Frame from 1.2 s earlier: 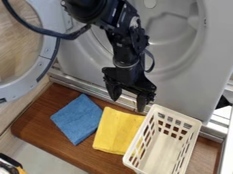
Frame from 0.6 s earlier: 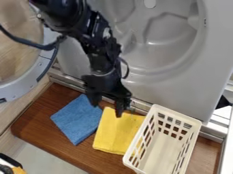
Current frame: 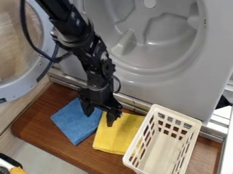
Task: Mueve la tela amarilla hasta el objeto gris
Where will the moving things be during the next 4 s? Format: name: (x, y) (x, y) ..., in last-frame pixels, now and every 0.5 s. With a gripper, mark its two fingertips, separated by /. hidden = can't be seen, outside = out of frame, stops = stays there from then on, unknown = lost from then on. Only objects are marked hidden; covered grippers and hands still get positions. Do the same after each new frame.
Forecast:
yellow cloth: (121, 131) (121, 131) (121, 132) (120, 136) (126, 116) (134, 88) (141, 61) (145, 51) (146, 53)
white plastic basket: (163, 144) (167, 145) (172, 146) stops
black robot gripper: (88, 116)/(110, 126) (108, 125)/(130, 136) (117, 128)/(135, 138) (120, 129)/(131, 135) (127, 102)/(135, 107) (132, 76)/(142, 80) (138, 49)/(150, 53) (135, 38)/(153, 43) (128, 38)/(152, 44)

